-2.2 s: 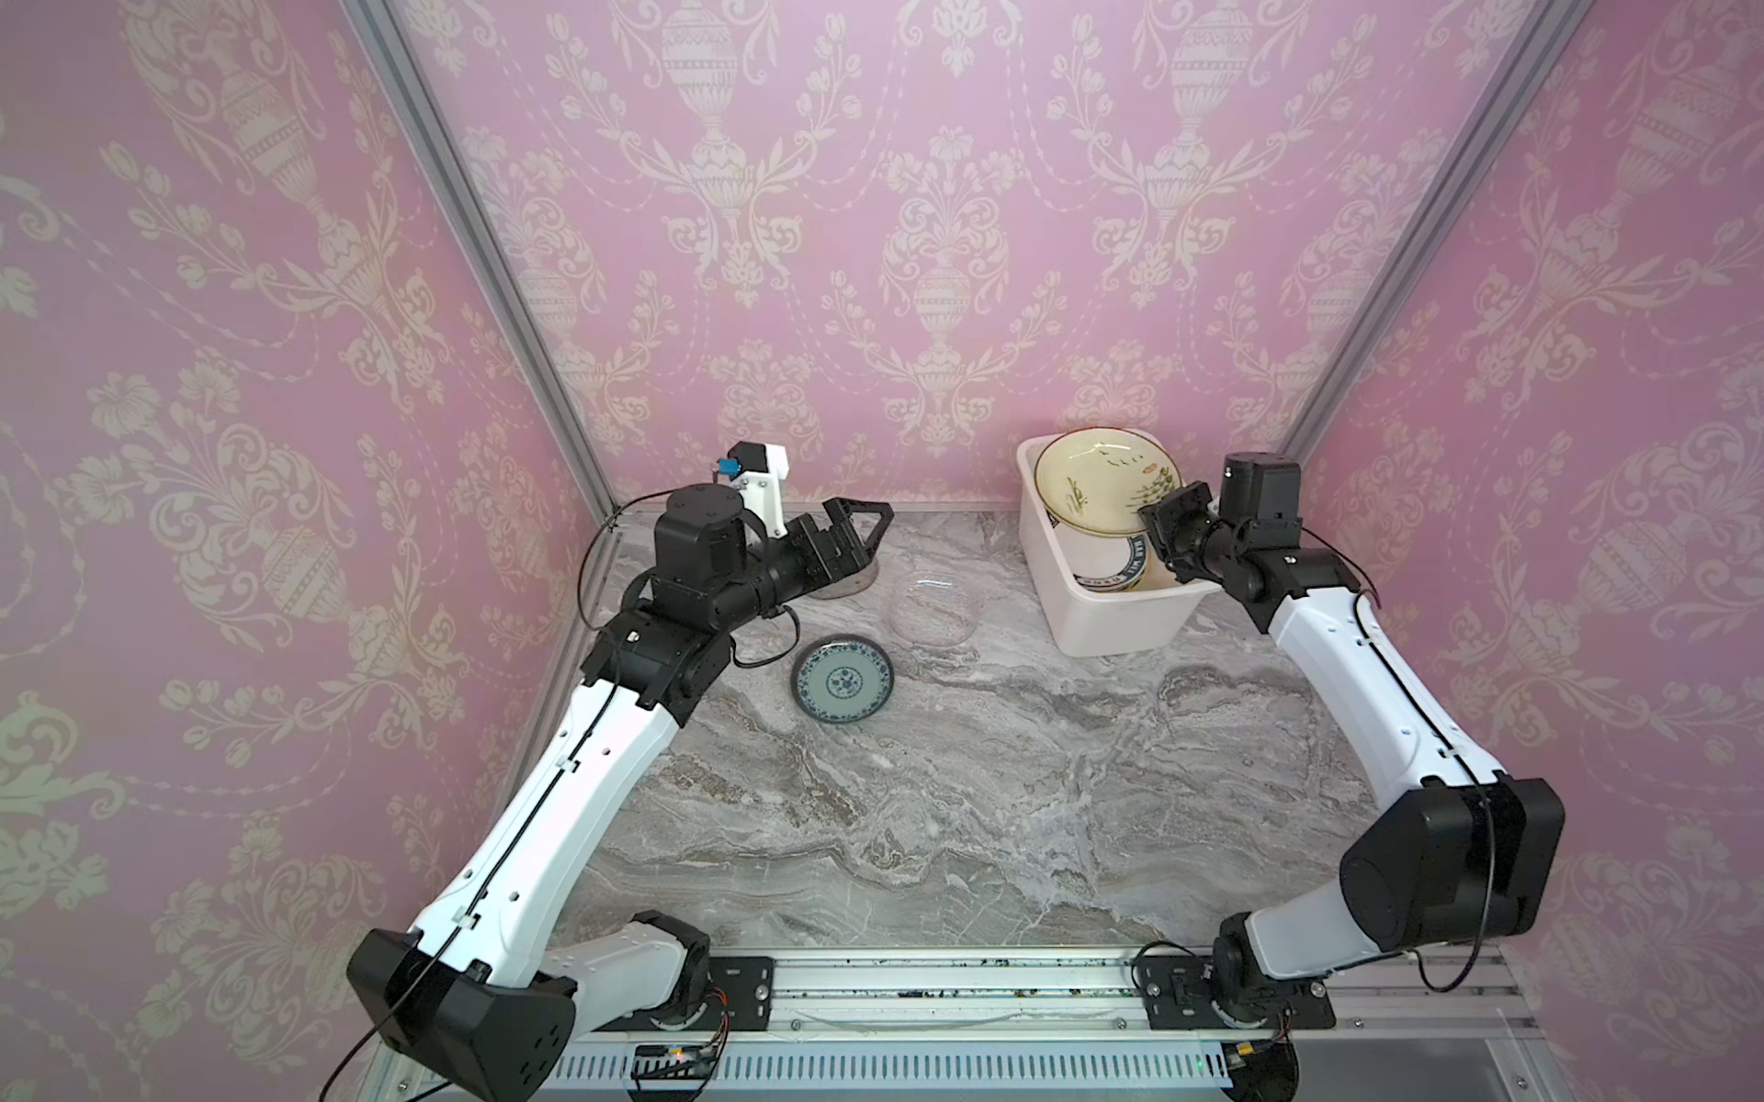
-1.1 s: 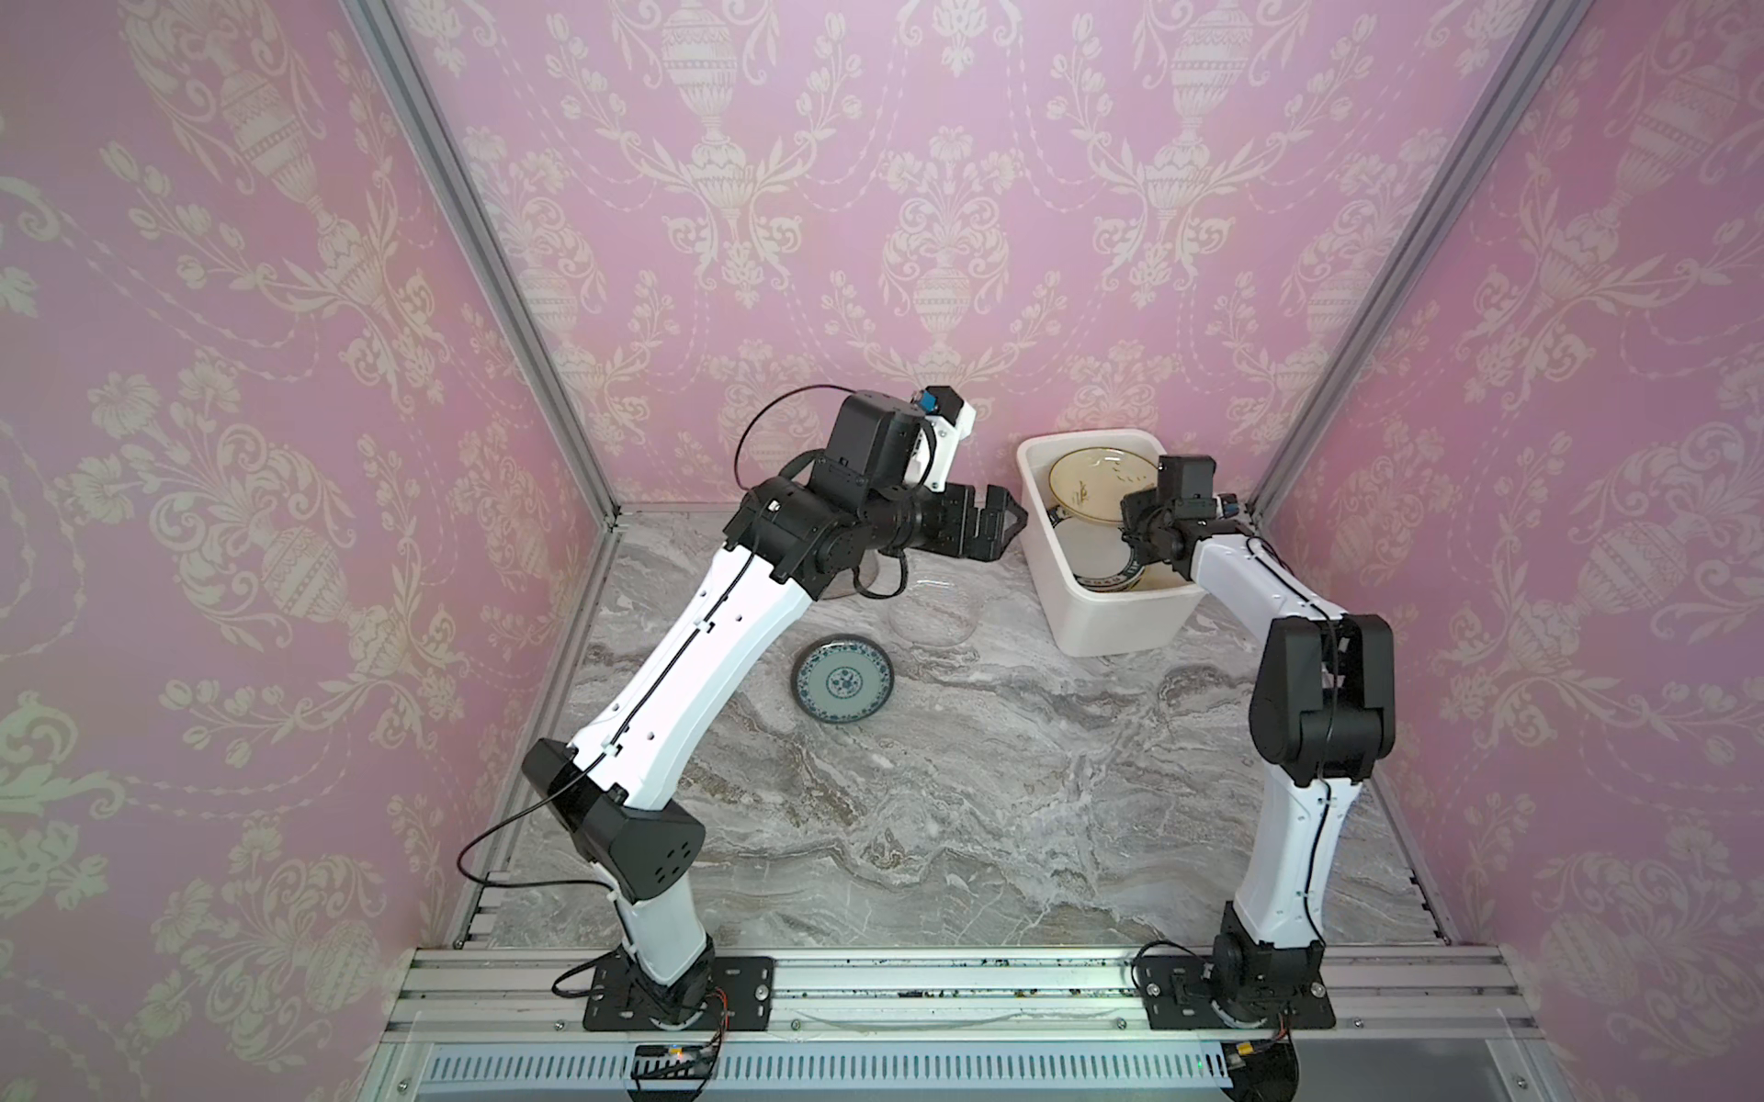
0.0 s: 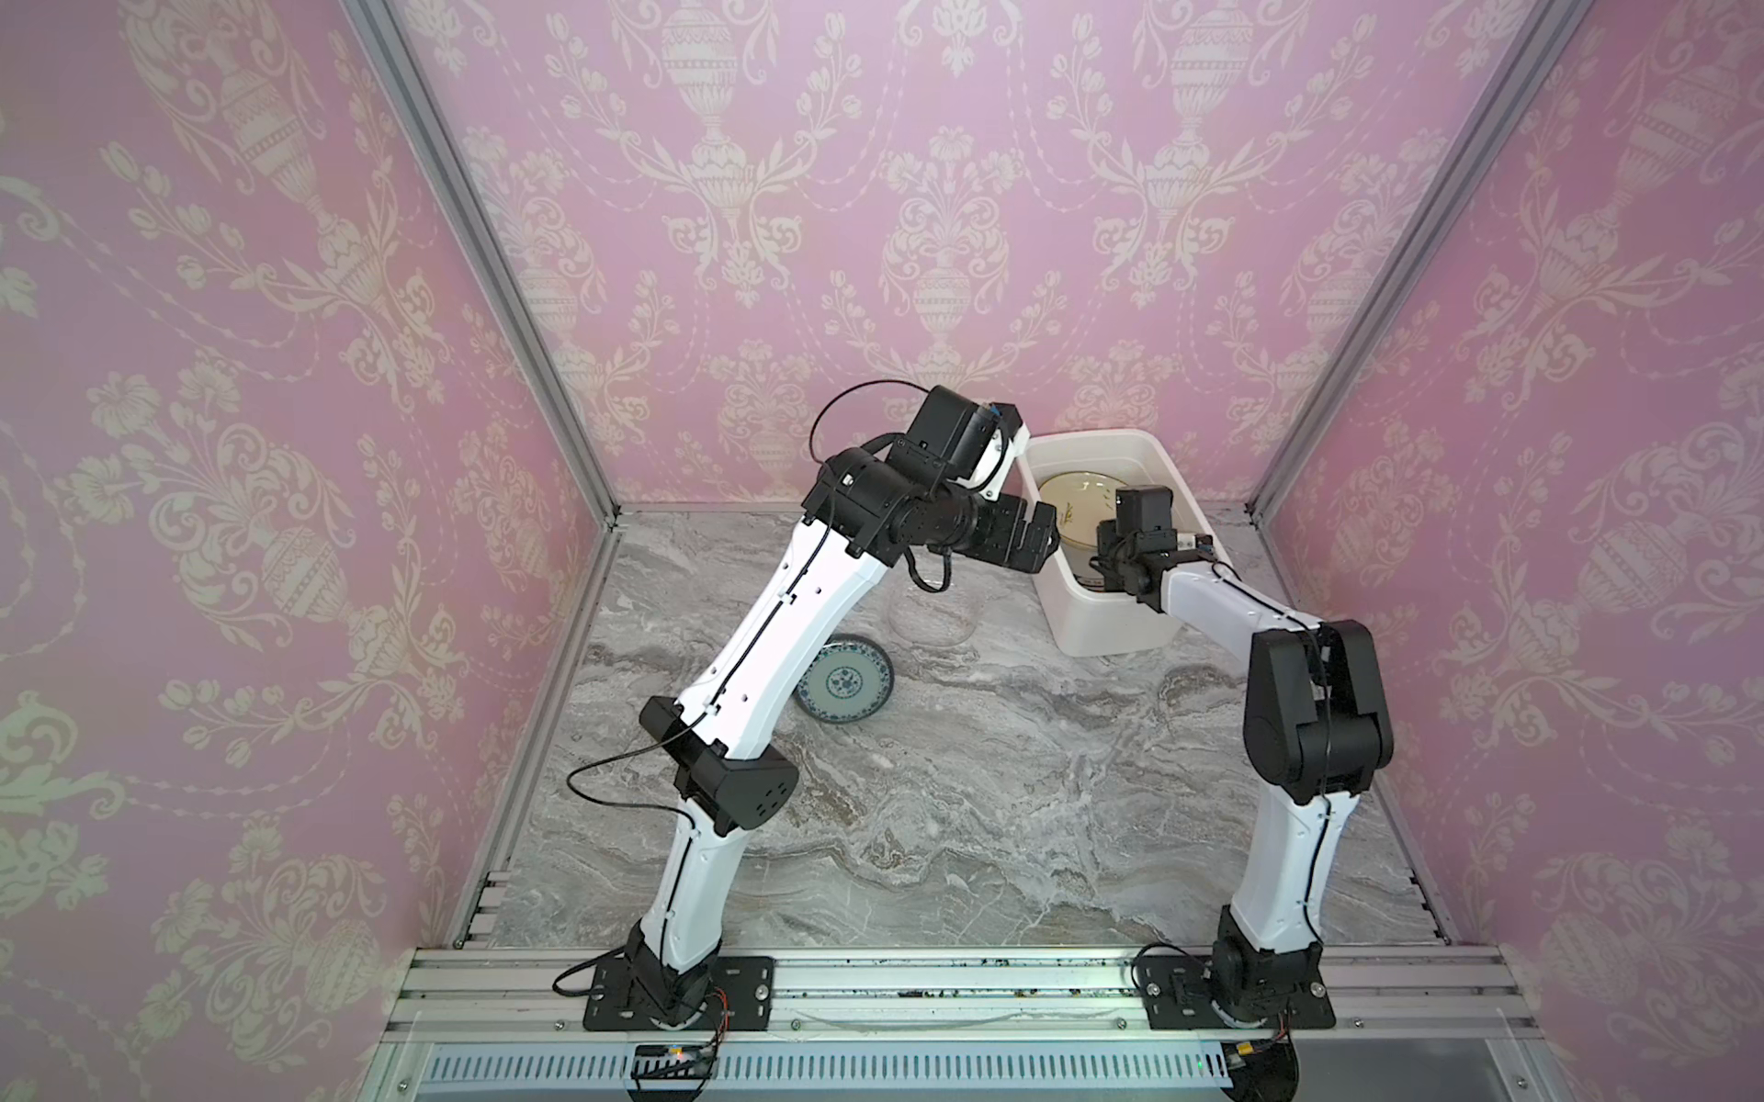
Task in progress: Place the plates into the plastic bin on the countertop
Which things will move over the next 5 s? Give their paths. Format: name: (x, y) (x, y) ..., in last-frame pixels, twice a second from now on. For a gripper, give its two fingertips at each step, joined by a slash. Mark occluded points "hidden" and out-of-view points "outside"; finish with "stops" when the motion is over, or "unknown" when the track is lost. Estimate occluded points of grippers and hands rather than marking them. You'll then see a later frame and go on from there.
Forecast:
robot's left gripper: (980, 526)/(1055, 544) (972, 538)/(1046, 557) (969, 535)/(1044, 555) (962, 531)/(1037, 552) (916, 492)/(999, 513) (770, 535)/(863, 545) (718, 687)/(782, 646) (763, 681)/(798, 630) (784, 677)/(811, 634) (788, 687)/(814, 645) (765, 658)/(795, 615)
robot's right gripper: (1113, 539)/(1114, 546) (1109, 549)/(1109, 556) (1108, 549)/(1107, 567) (1107, 524)/(1099, 573) (1115, 471)/(1113, 535) (1078, 496)/(1106, 555) (956, 672)/(996, 697) (892, 702)/(924, 724) (860, 683)/(881, 702) (870, 696)/(872, 699) (876, 693)/(877, 694)

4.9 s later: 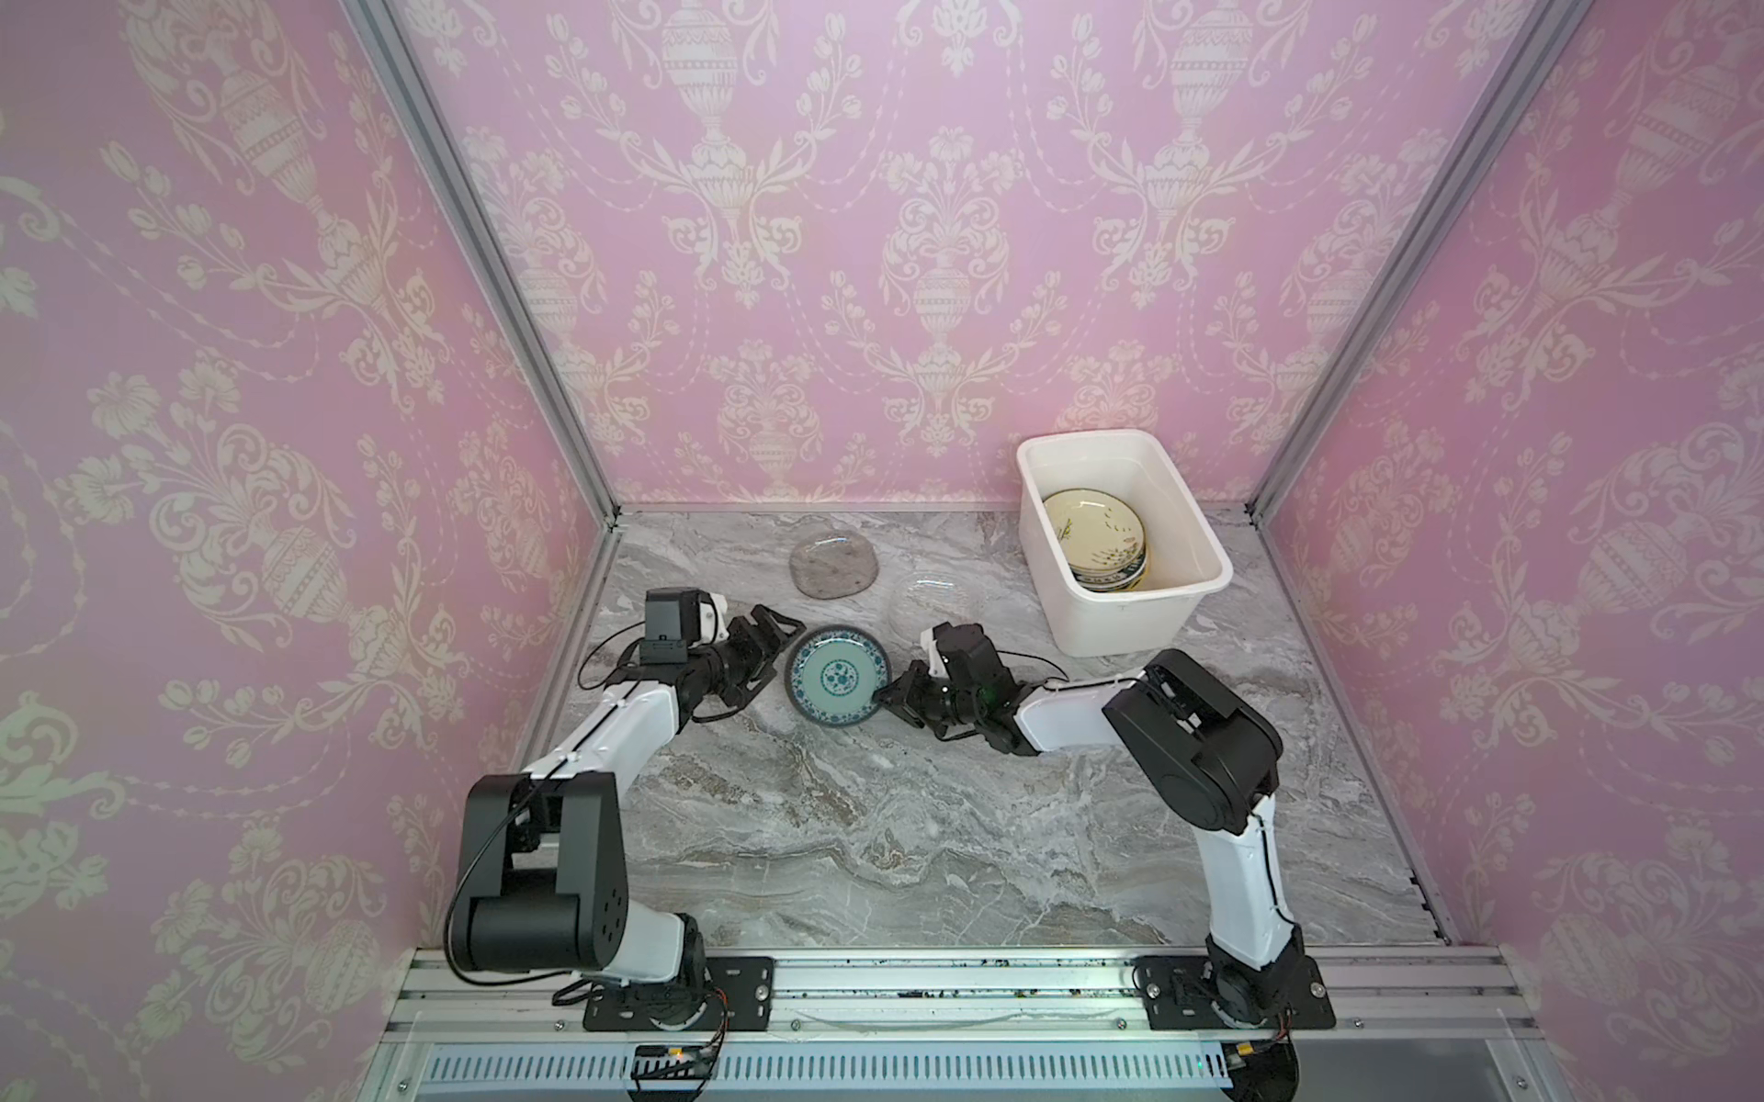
blue patterned plate: (838, 675) (886, 595) (934, 515) (1056, 463) (1105, 471) (1111, 494) (1094, 516) (1092, 531) stops
robot's left gripper: (775, 670)/(803, 627) (734, 638)/(768, 597) (775, 550)/(815, 517) (851, 527)/(902, 505) (934, 534)/(997, 534) (981, 528)/(1046, 543) (977, 534)/(1043, 550) (976, 539)/(1041, 556) (975, 539)/(1040, 556) (974, 540)/(1038, 557) (930, 555)/(999, 563)
robot's right gripper: (874, 696)/(875, 697) (897, 689)/(898, 690) (977, 545)/(978, 547) (1081, 501)/(1081, 503) (1120, 508)/(1120, 511) (1129, 539)/(1129, 541) (1107, 547)/(1107, 549) (1103, 556)/(1103, 558) (1108, 558)/(1107, 567) (1110, 544)/(1107, 563) (1117, 481)/(1124, 545)

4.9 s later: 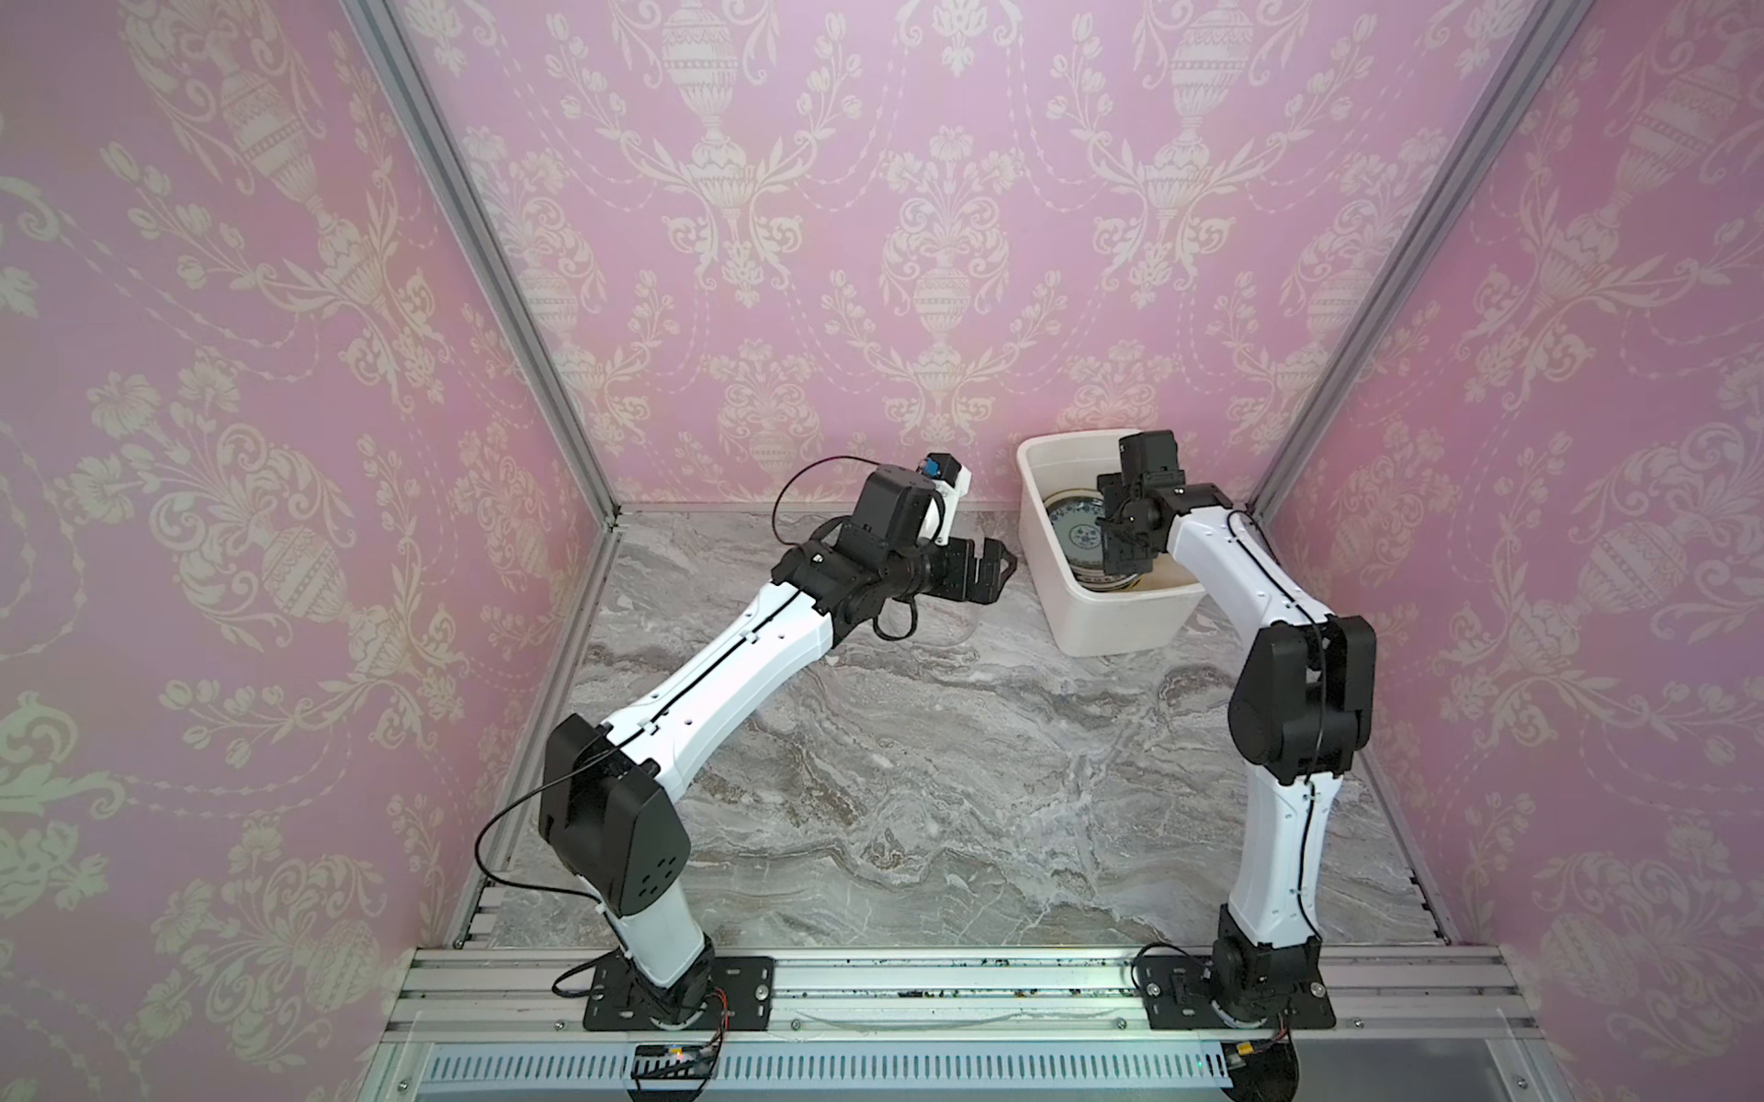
smoky grey glass plate: hidden (832, 565) (832, 565) (832, 565) (832, 565) (832, 565) (836, 569) (826, 583) (834, 587) (877, 623) (894, 636)
robot's left gripper: (947, 552)/(1013, 563) (803, 552)/(871, 530) (757, 605)/(808, 564) (769, 630)/(810, 598) (784, 598)/(812, 580) (783, 584)/(799, 575) (797, 579)/(802, 576) (781, 602)/(783, 600) (789, 595)/(791, 594) (825, 632)/(827, 631) (842, 644)/(844, 643)
robot's right gripper: (1110, 495)/(1114, 556) (1114, 455)/(1140, 517) (987, 565)/(1030, 572) (919, 671)/(960, 640) (892, 690)/(928, 655) (890, 692)/(927, 659) (900, 688)/(940, 658) (937, 648)/(984, 624) (993, 600)/(1037, 605) (957, 608)/(984, 617) (943, 616)/(952, 621)

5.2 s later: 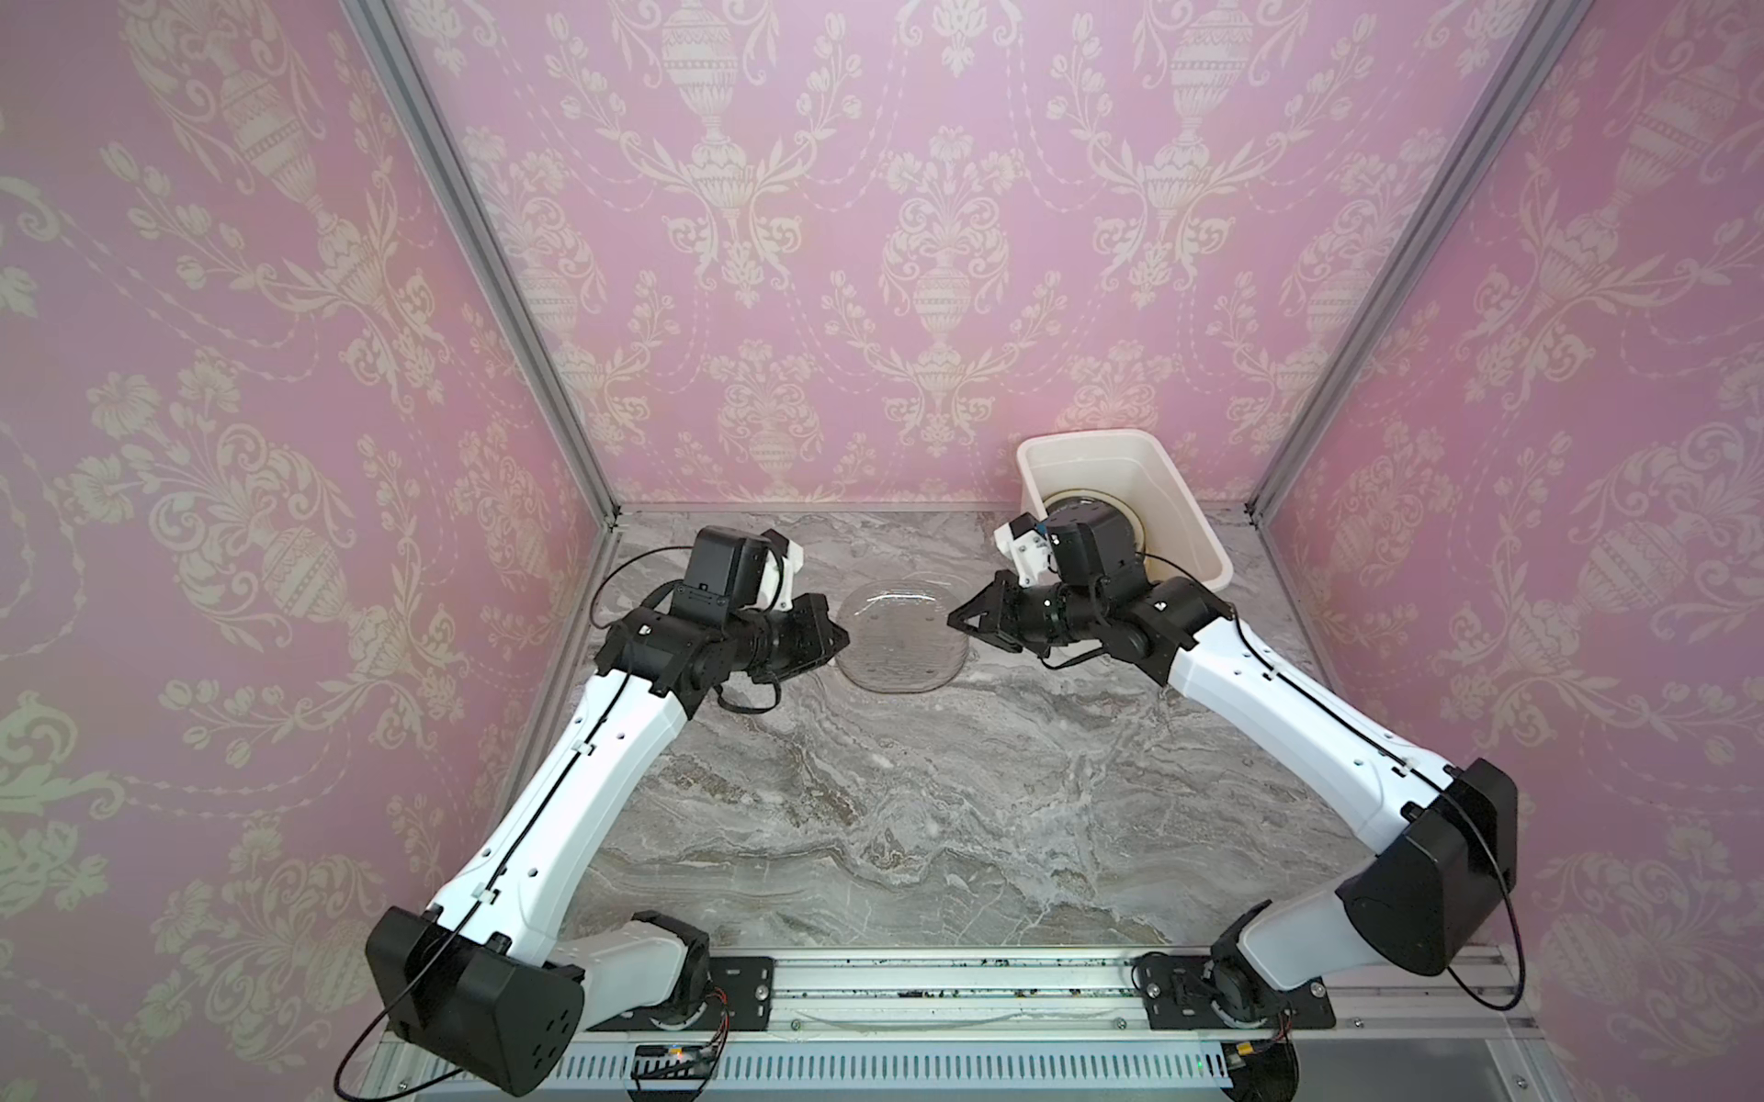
smoky grey glass plate: (901, 642) (917, 607) (1007, 530) (1097, 491) (1103, 507) (1099, 508) (1097, 504) (1086, 510) (1082, 523) stops
robot's left gripper: (845, 641)/(848, 640) (832, 628)/(868, 614) (828, 574)/(877, 562) (856, 561)/(907, 557) (939, 530)/(992, 539) (962, 526)/(1015, 536) (961, 529)/(1013, 539) (960, 528)/(1013, 540) (955, 536)/(1008, 549) stops
robot's right gripper: (947, 620)/(950, 622) (958, 615)/(959, 616) (1046, 534)/(1047, 535) (1153, 523)/(1153, 525) (1140, 542)/(1141, 544) (1136, 536)/(1136, 538) (1134, 528)/(1135, 530) (1110, 536)/(1110, 538) (1119, 544)/(1119, 547) (1112, 536)/(1114, 552) (1114, 519)/(1128, 577)

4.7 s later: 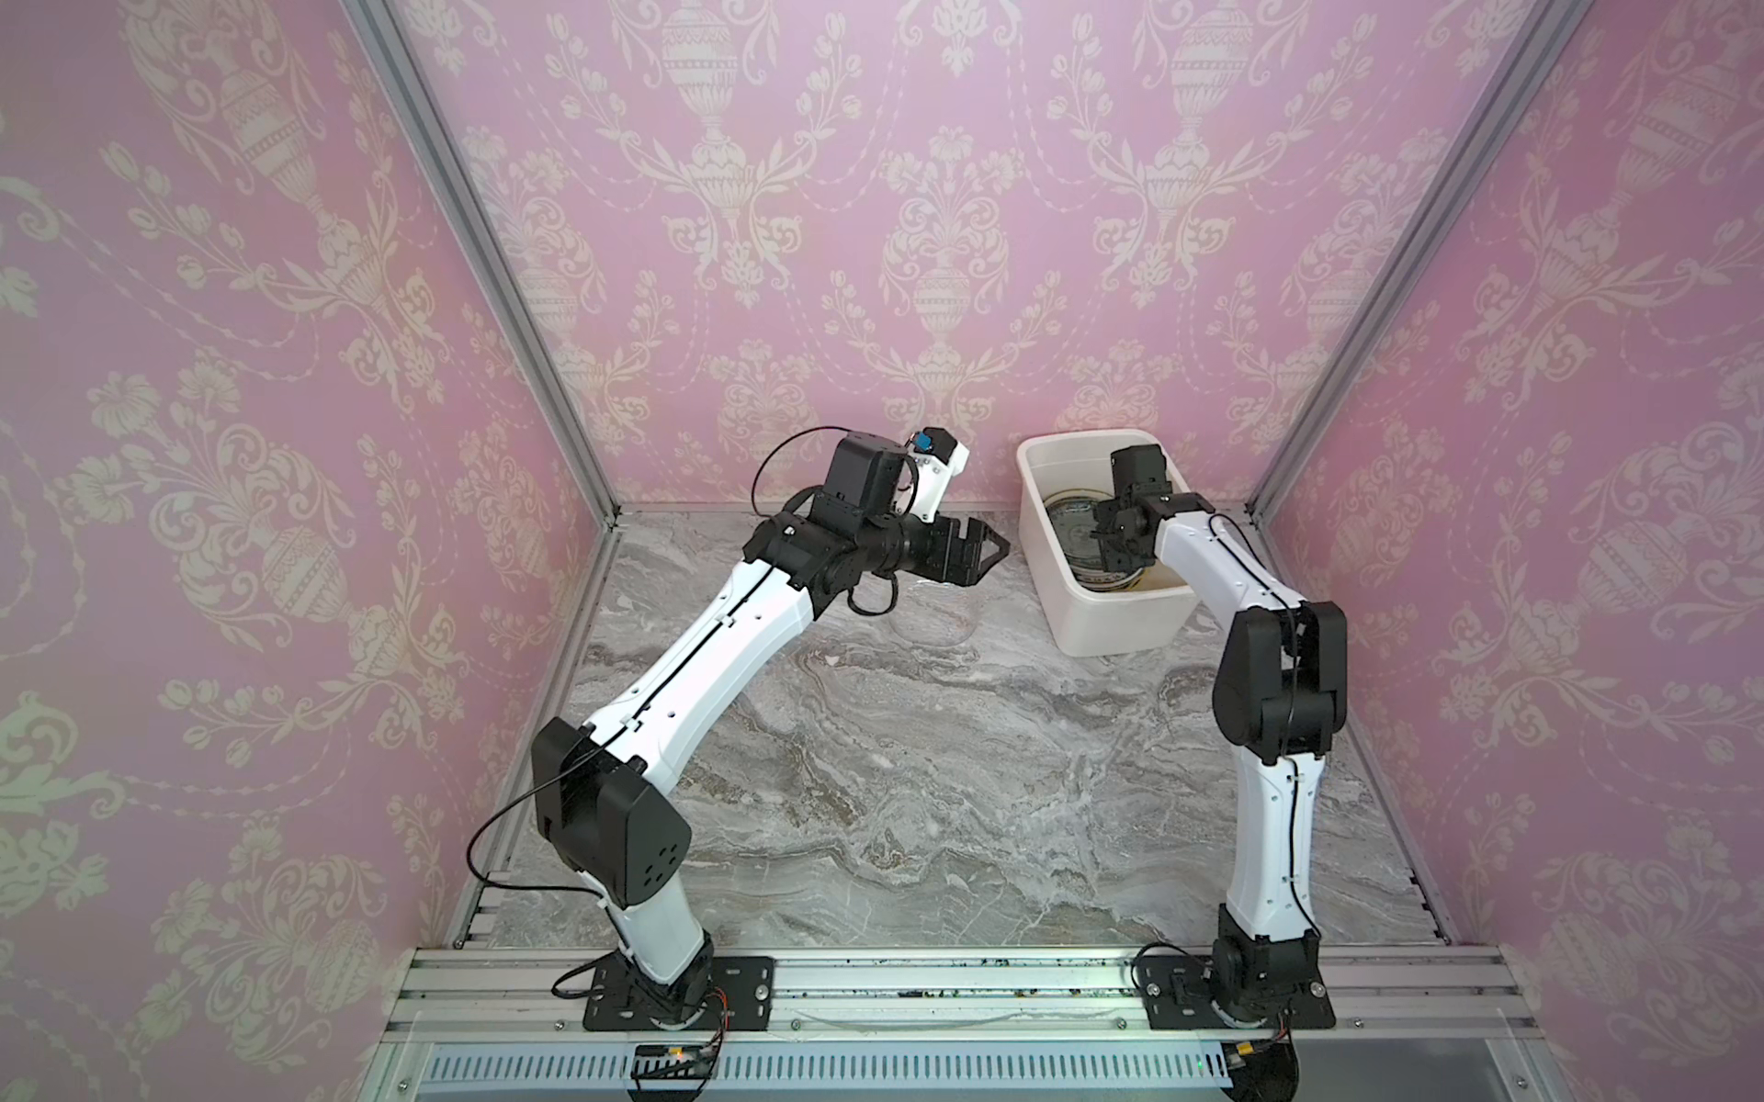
robot's left gripper: (953, 535)/(1006, 549) (926, 520)/(989, 533) (840, 573)/(910, 571) (811, 649)/(869, 622) (824, 651)/(879, 623) (816, 647)/(868, 617) (809, 646)/(859, 614) (814, 647)/(863, 615) (815, 643)/(864, 611) (815, 635)/(865, 603) (807, 627)/(857, 596)
robot's right gripper: (1110, 523)/(1116, 556) (1128, 497)/(1143, 560) (1110, 510)/(1136, 572) (1007, 593)/(1051, 622) (957, 623)/(998, 642) (947, 616)/(976, 627) (966, 625)/(992, 634) (968, 629)/(983, 634) (964, 629)/(966, 630) (962, 629)/(962, 629) (953, 621)/(977, 631)

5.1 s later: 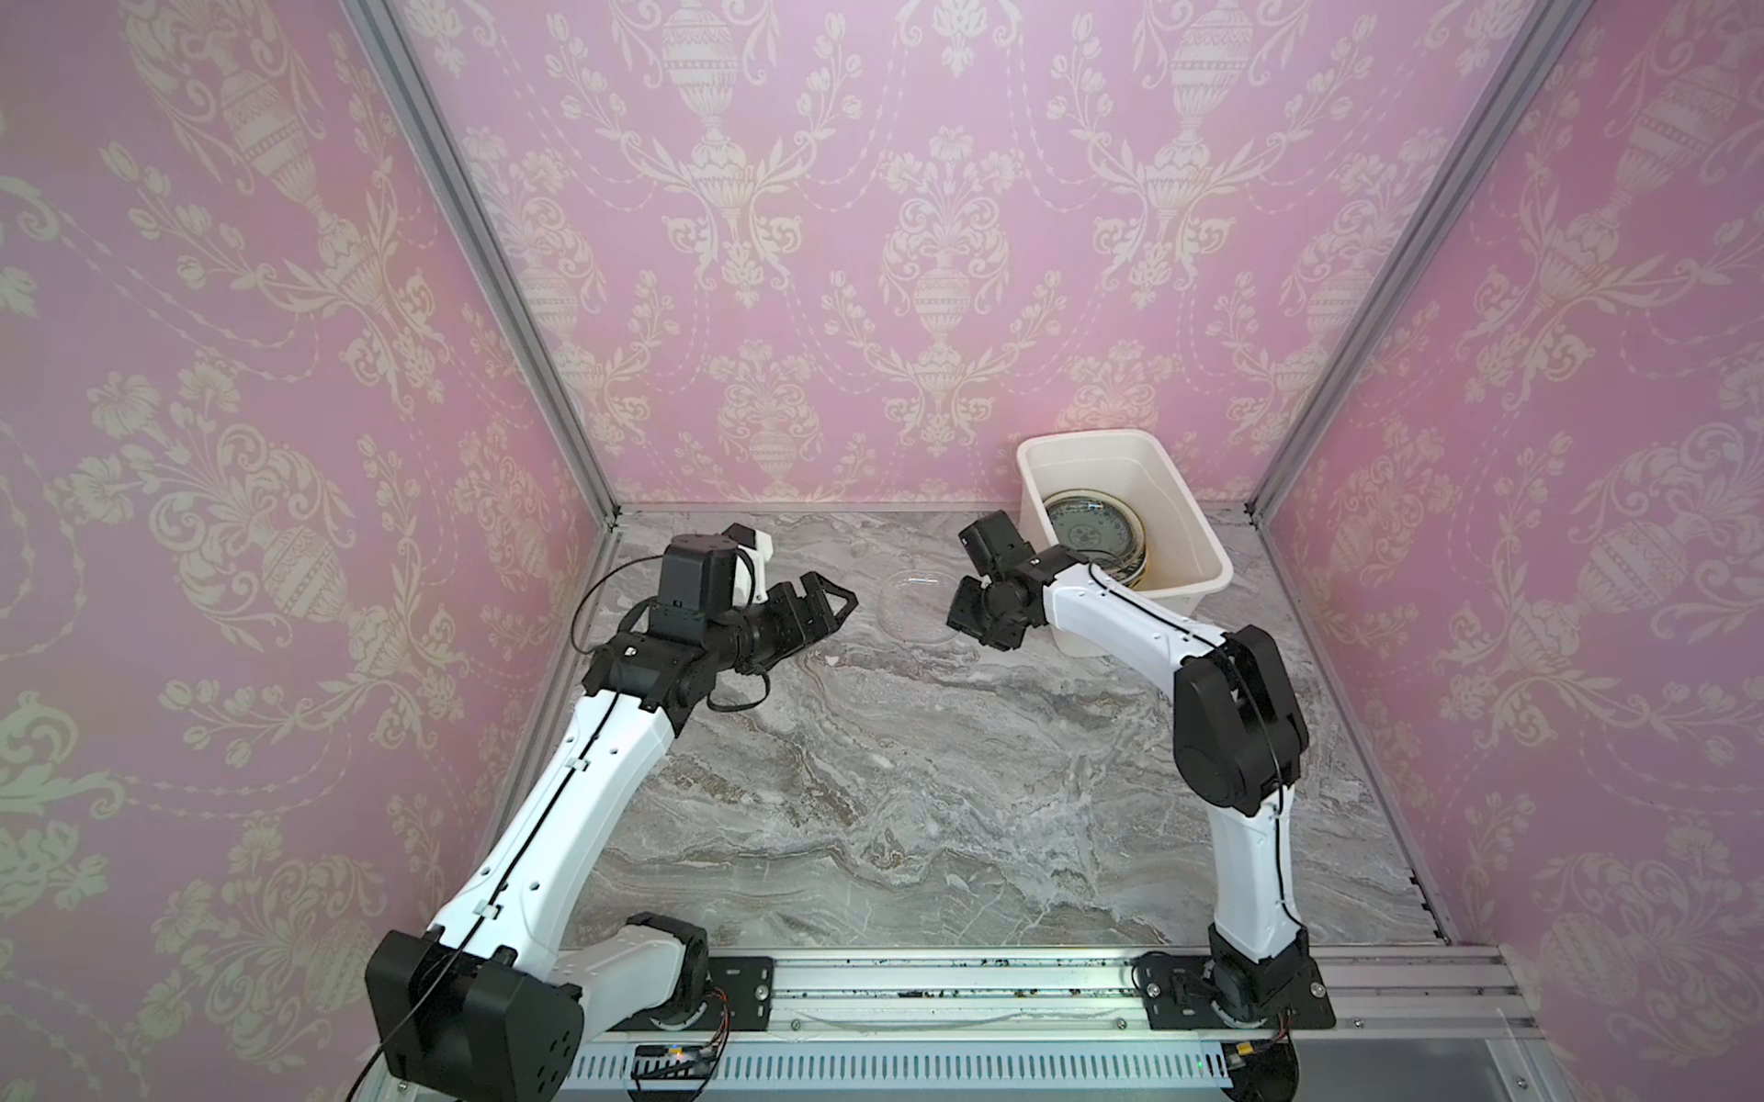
clear glass plate: (923, 609) (918, 606) (907, 606) (907, 598) (922, 567) (977, 536) (1052, 516) (1093, 505) (1085, 511) stops
robot's left gripper: (805, 631)/(855, 601) (809, 645)/(860, 614) (810, 645)/(860, 614) (808, 635)/(858, 605) (801, 632)/(852, 602) (815, 605)/(865, 579) (881, 593)/(937, 587) (886, 598)/(944, 600) (928, 562)/(986, 570) (961, 544)/(1019, 553) (962, 544)/(1021, 555)
robot's right gripper: (954, 621)/(980, 633) (947, 619)/(961, 627) (952, 622)/(953, 623) (957, 611)/(958, 611) (965, 592)/(966, 593) (1040, 527)/(1040, 528) (1106, 530)/(1106, 531) (1126, 546)/(1126, 547) (1120, 535)/(1120, 536) (1106, 553)/(1106, 554) (1106, 541)/(1107, 555)

